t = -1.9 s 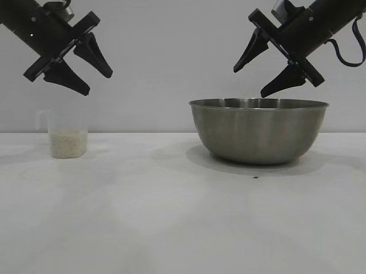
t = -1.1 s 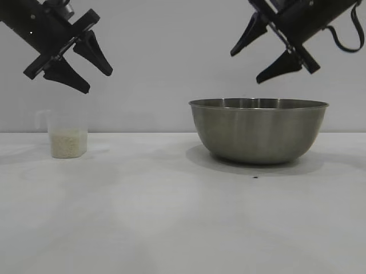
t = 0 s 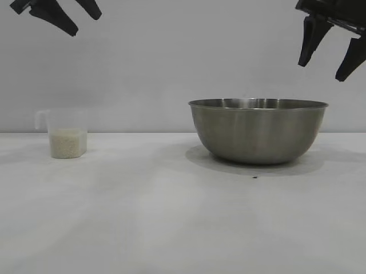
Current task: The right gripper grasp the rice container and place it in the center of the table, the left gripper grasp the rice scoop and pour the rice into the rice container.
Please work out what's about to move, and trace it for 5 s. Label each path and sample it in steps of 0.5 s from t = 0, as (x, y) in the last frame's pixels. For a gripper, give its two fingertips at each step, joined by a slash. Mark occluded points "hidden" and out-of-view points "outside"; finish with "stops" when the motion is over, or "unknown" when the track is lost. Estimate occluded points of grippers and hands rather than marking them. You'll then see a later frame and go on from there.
stainless steel bowl: (259, 131) (259, 131) (259, 131) (254, 131) (253, 127) (254, 123) (254, 103) (227, 100) (220, 115) (205, 126) (204, 133)
robot's right gripper: (306, 72)/(330, 81) (304, 104)/(329, 114) (295, 122)/(320, 133) (296, 134)/(307, 139) (295, 136)/(301, 139) (300, 142)/(300, 142) (304, 109)/(304, 109) (270, 111)/(270, 111) (271, 126)/(271, 126) (258, 130)/(258, 130) (259, 132)/(259, 132)

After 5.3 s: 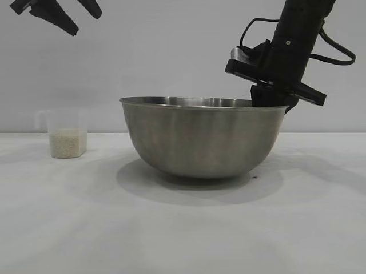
robot's right gripper: (256, 140)/(256, 140) (255, 145)/(255, 145) (248, 142)/(256, 145) (240, 131)/(265, 140) (247, 92)/(272, 100) (260, 91)/(285, 97) (317, 68)/(343, 73) (350, 74)/outside (347, 64)/outside outside outside

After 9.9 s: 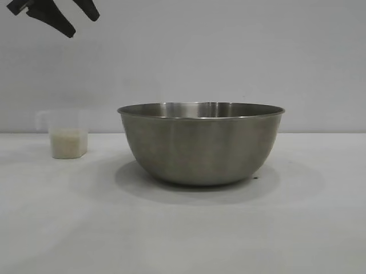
robot's left gripper: (79, 36)/(94, 25) (67, 44)/(83, 36) (60, 24)/(73, 16) (43, 5)/outside (9, 27)/(26, 23) outside/(2, 51) outside outside/(2, 66) outside outside outside/(1, 96)

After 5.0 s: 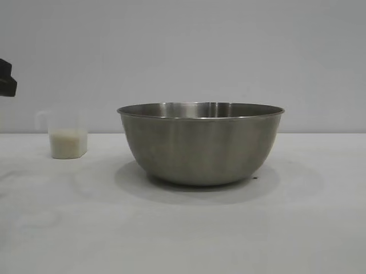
clear plastic rice scoop: (65, 134) (65, 134) (65, 134) (65, 134) (65, 134) (65, 134) (64, 134) (57, 135) (55, 131) (56, 82) (90, 54)
robot's left gripper: outside/(0, 93) outside/(15, 119) outside/(17, 129) outside/(25, 136) (12, 141)/(36, 142) (17, 138)/(40, 139) (18, 137)/(40, 137) (34, 133)/(34, 133) (34, 131)/(34, 131) (38, 76)/(38, 76) (75, 48)/(75, 48)

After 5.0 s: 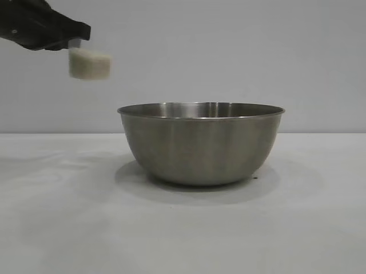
clear plastic rice scoop: (90, 54) (132, 53) (153, 47) (159, 44) (166, 53) (173, 62) (177, 64) (180, 65) (181, 66) stops
robot's left gripper: (75, 48)/(75, 48) (119, 45)/(119, 45) (147, 23)/(147, 23) (154, 18)/(154, 18) (174, 15)/(174, 15) (181, 36)/(181, 36) (193, 37)/(193, 37) (200, 37)/(200, 37) (206, 37)/(206, 37) (208, 37)/(208, 37) (212, 37)/(212, 37)

